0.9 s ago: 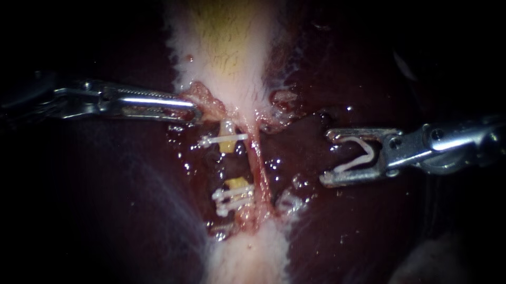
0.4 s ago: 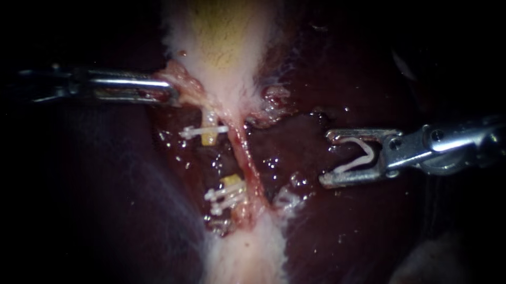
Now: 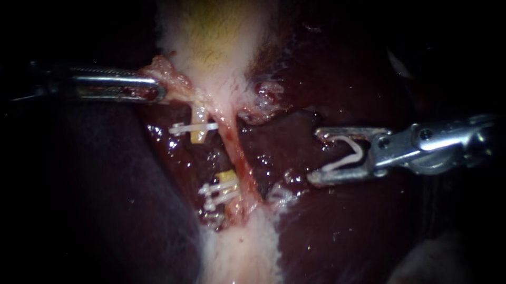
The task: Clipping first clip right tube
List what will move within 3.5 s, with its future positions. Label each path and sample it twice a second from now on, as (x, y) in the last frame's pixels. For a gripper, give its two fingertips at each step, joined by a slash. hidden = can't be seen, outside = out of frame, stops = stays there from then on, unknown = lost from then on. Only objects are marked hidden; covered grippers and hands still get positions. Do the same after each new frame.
white surgical clip: (345, 153) (300, 152) (258, 164) (240, 181) (239, 200) (243, 215) stops
reddish tissue tube: (239, 161) (240, 162) (239, 162) (233, 162) (229, 166) (233, 170) stops
left gripper: (163, 87)/(162, 99) (165, 90)/(164, 102) (166, 92)/(165, 103) (167, 92)/(166, 104) (168, 95)/(167, 106) stops
right gripper: (316, 133)/(308, 179) (276, 133)/(263, 175) (240, 147)/(225, 187) (221, 164)/(207, 204) (217, 185)/(205, 226) (221, 202)/(213, 242) (217, 214)/(213, 238) (215, 222)/(213, 233)

